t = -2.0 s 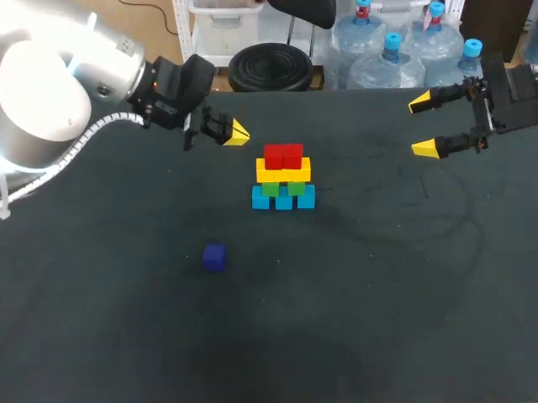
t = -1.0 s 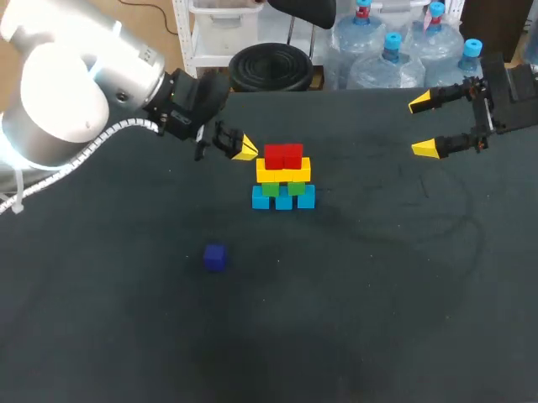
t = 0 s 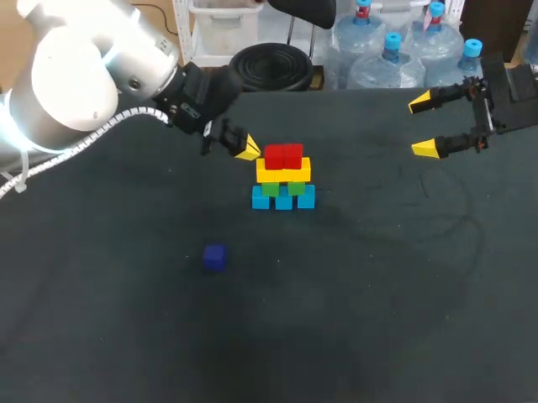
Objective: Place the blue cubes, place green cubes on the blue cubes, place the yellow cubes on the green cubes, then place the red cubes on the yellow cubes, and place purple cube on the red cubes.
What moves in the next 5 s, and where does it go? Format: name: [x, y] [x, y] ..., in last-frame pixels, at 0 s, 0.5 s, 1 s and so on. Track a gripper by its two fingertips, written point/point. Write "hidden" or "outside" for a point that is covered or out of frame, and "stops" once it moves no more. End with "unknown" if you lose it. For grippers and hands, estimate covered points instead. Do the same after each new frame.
robot's left gripper: [256, 154]/[256, 154] [258, 155]/[258, 155] [260, 155]/[260, 155] [260, 154]/[260, 154] [249, 146]/[249, 147] [217, 152]/[209, 181] [208, 190]/[196, 235] [211, 211]/[202, 258] [213, 221]/[205, 267] [215, 233]/[209, 268] [215, 242]/[212, 262]

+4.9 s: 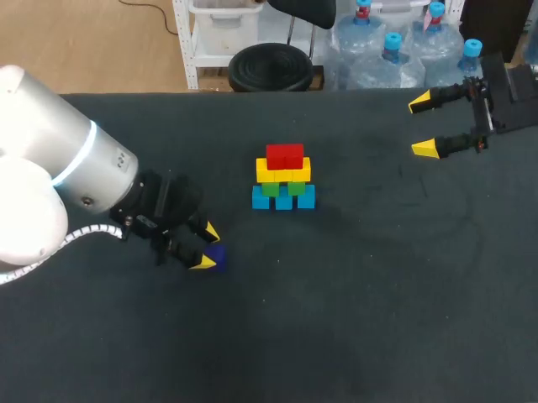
purple cube: [214, 257] [214, 254] [212, 201] [219, 152] [252, 125] [279, 123] [286, 126] [282, 134] [285, 138] stops
robot's left gripper: [215, 241]/[211, 263] [214, 243]/[212, 258] [212, 200]/[210, 215] [213, 138]/[213, 154] [253, 113]/[252, 128] [280, 111]/[278, 125] [286, 113]/[285, 126] [281, 123]/[280, 136] [285, 128]/[284, 141] stops

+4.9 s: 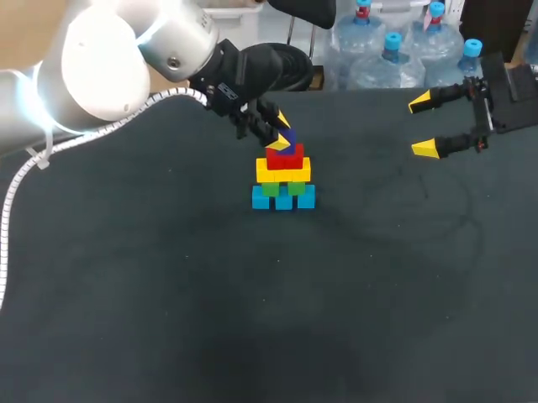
robot's left gripper: [285, 131]/[285, 144] [285, 130]/[285, 143] [284, 132]/[284, 145] [284, 131]/[283, 144] [284, 132]/[283, 144] [283, 132]/[283, 146] [285, 130]/[284, 146] [286, 130]/[286, 145] [287, 129]/[287, 144] [290, 122]/[288, 144] [279, 83]/[277, 125]

